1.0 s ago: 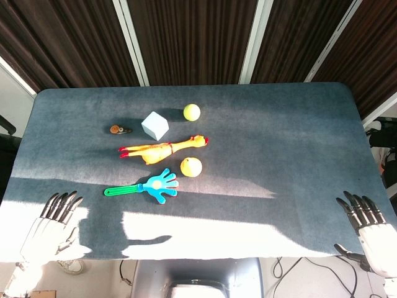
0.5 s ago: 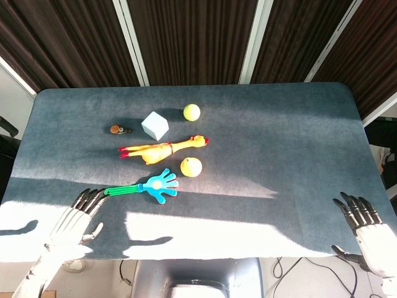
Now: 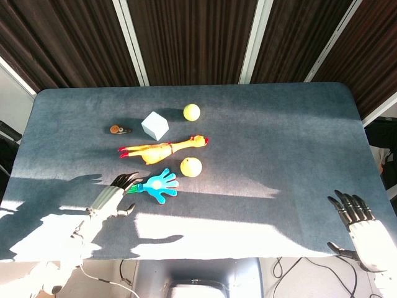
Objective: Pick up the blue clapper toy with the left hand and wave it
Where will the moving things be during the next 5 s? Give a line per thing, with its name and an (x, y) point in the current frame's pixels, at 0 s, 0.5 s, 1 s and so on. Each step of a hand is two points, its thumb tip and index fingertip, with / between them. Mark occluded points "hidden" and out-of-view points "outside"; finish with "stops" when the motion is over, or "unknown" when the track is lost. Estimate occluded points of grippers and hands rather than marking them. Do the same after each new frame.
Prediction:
blue hand-shaped clapper toy: (148, 188) (148, 188) (148, 188) (148, 184) (145, 180) (112, 158) (93, 162) (136, 188) (94, 164) (63, 153) (132, 185)
left hand: (135, 204)/(143, 180) (138, 195)/(144, 179) (138, 193)/(141, 184) (137, 192)/(141, 182) (134, 189)/(138, 179) (103, 179)/(109, 174) (95, 177)/(104, 173) (123, 196)/(128, 185) (89, 180)/(98, 173) (76, 168)/(83, 169) (120, 194)/(125, 183)

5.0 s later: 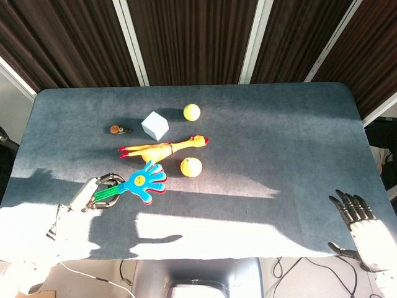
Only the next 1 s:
blue hand-shaped clapper toy: (132, 185) (136, 195) (142, 191)
left hand: (120, 194)/(125, 183) (126, 199)/(130, 188) (130, 196)/(135, 172)

